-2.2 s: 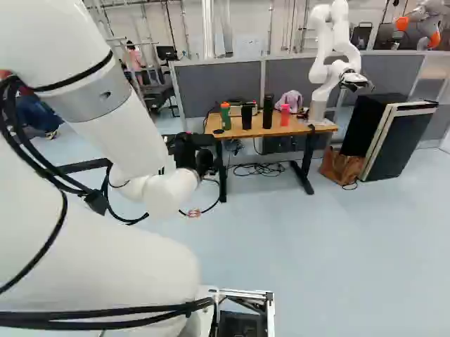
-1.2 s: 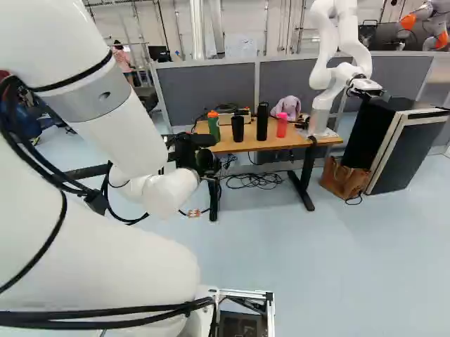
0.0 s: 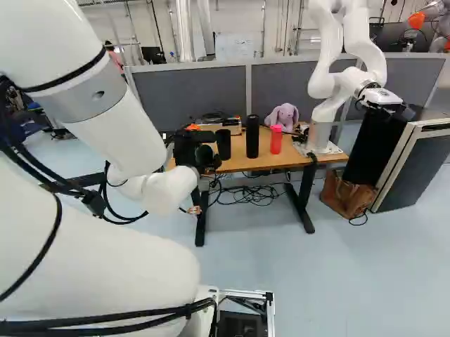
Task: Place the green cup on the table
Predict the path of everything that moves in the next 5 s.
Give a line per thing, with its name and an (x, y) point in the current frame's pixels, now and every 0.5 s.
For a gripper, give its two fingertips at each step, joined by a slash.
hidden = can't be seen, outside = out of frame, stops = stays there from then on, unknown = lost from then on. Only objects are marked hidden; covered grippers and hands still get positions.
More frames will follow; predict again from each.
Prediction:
green cup: (204, 154) (206, 141) (207, 129) (209, 116) (211, 104) (212, 96) (216, 100) (219, 103) (222, 107) (223, 114) (223, 120)
black two-finger gripper: (193, 157)/(214, 157) (195, 144)/(216, 144) (197, 131)/(217, 131) (199, 118)/(218, 118) (202, 107)/(220, 107) (204, 98)/(221, 98) (207, 100)/(224, 99) (211, 101)/(227, 101) (214, 104)/(229, 103) (215, 110)/(231, 109) (215, 114)/(231, 114)

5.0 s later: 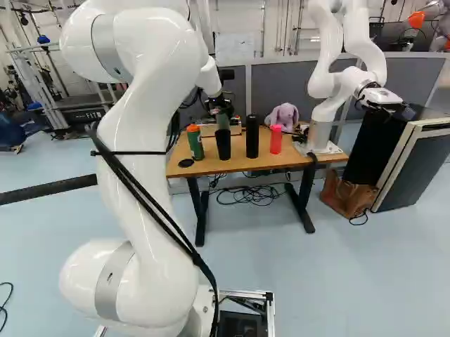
green cup: (223, 120) (225, 124) (226, 130) (226, 133) stops
black two-finger gripper: (215, 114)/(231, 114) (217, 119)/(233, 118) (218, 124)/(233, 124) (218, 128)/(234, 127) (216, 130)/(237, 128) (213, 127)/(240, 125) (211, 122)/(241, 120) (210, 117)/(240, 115) (209, 112)/(240, 111) stops

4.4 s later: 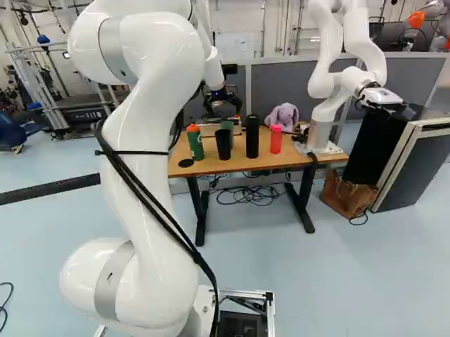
black two-finger gripper: (209, 112)/(240, 111) (208, 114)/(239, 112) (206, 115)/(239, 113) (205, 116)/(238, 115) (204, 118)/(238, 116) (203, 120)/(237, 118) (200, 125)/(236, 123) (197, 130)/(234, 129) (193, 137)/(231, 137) (188, 147)/(228, 147) (185, 155)/(226, 155)

